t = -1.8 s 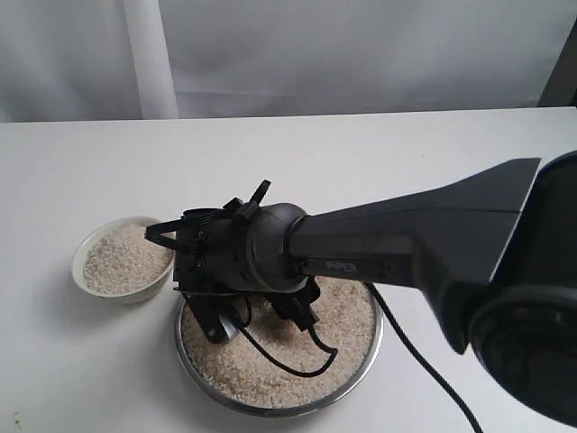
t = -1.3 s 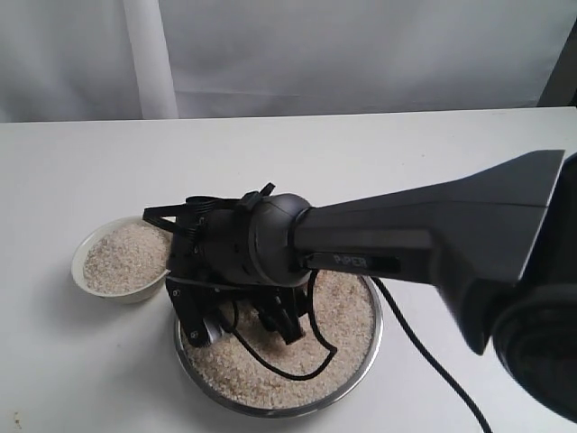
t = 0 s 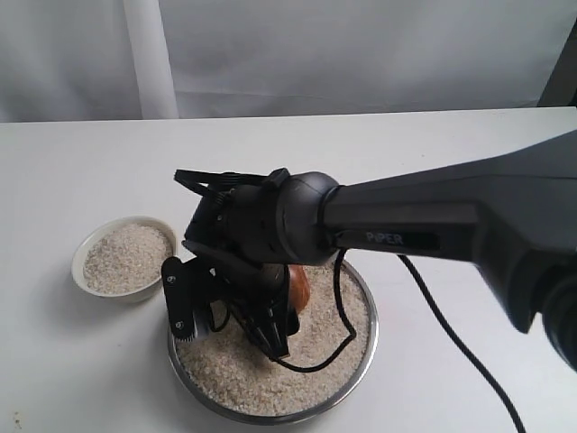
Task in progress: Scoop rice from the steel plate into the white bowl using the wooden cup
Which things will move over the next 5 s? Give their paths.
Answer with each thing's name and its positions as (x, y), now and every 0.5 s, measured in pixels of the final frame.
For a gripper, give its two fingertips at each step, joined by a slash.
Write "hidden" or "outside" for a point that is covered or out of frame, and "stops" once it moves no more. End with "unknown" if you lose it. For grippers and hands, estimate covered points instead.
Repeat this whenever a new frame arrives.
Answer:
wooden cup: (273, 290) (269, 289) (259, 289) (258, 287) (258, 286) (256, 266) (243, 240) (232, 227) hidden (133, 201) (131, 200)
robot's right gripper: (278, 329)/(262, 271) (268, 332)/(257, 274) (250, 330)/(248, 270) (240, 324)/(254, 265) (236, 318)/(255, 261) (234, 290)/(264, 234) (202, 248)/(246, 198) (181, 222)/(218, 167) (120, 190)/(140, 126) (132, 232)/(121, 170) (140, 230)/(114, 173)

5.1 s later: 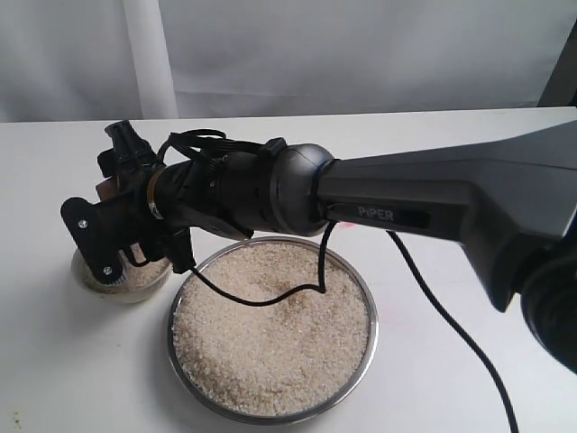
wooden cup: (131, 199) (129, 195) (128, 185) (124, 180) (118, 176) (110, 172) (129, 152) (298, 161) hidden hidden hidden
robot's right gripper: (141, 229)/(113, 173) (147, 225)/(108, 175) (150, 214)/(108, 167) (149, 206)/(97, 167) (135, 198)/(79, 163) (129, 191)/(68, 163) (143, 184)/(107, 126) (294, 194)/(269, 130) (333, 269)/(292, 221) (330, 298)/(288, 254) (299, 329)/(258, 281)

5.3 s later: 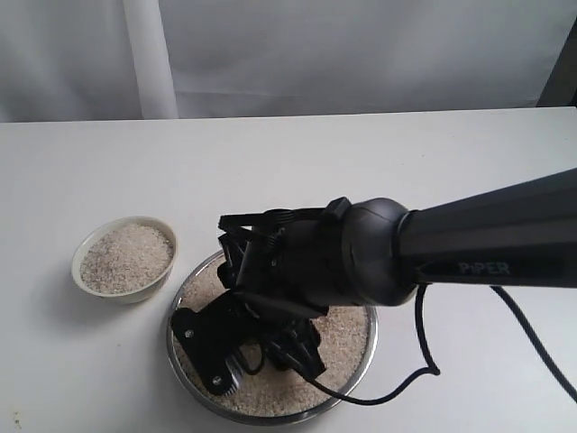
wooden cup: hidden (259, 291) (258, 282) (247, 263) (234, 242) hidden hidden (139, 198) (133, 192) (128, 186) (122, 184)
robot's right gripper: (281, 341)/(246, 287) (256, 335)/(245, 273) (239, 317)/(256, 259) (225, 273)/(267, 230) (197, 264)/(239, 215) (143, 186)/(174, 127) (128, 208)/(125, 145) (150, 221)/(123, 167) (148, 216)/(106, 169) (147, 208)/(97, 168) (153, 199)/(94, 169)

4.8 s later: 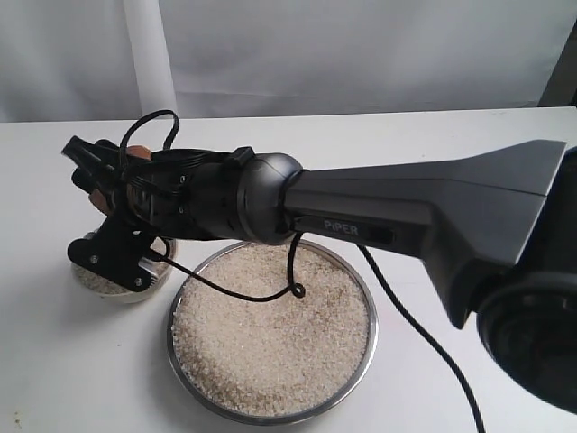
wooden cup: (124, 183) (118, 185) hidden (346, 109) (417, 76) (534, 71) (528, 117) (489, 194) (477, 241) (477, 246) (474, 264)
robot's right gripper: (152, 203)/(96, 170) (145, 206)/(87, 175) (150, 155)/(154, 67) (309, 156)/(348, 60) (340, 97)/(411, 5) (487, 76)/(574, 43) (472, 104)/(552, 84) (437, 194)/(501, 178) (433, 230)/(493, 216) (432, 238)/(492, 225) (430, 254)/(488, 240)

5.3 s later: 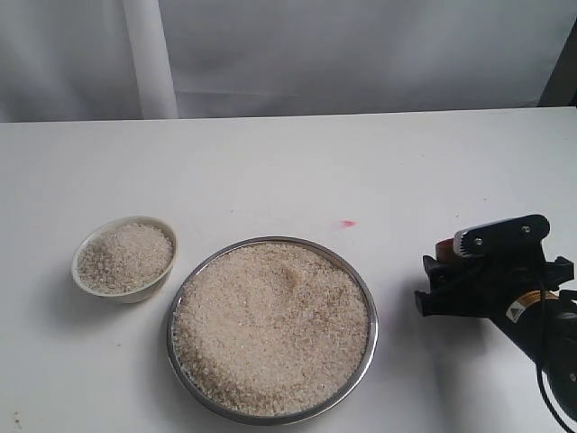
wooden cup: (472, 275) (472, 279) (477, 280) (480, 283) (482, 287) stops
robot's right gripper: (429, 263)/(486, 249) (428, 268)/(485, 253) (419, 267)/(494, 247) (431, 274)/(509, 253) (436, 268)/(516, 247) (453, 160)/(551, 140) outside outside outside outside outside

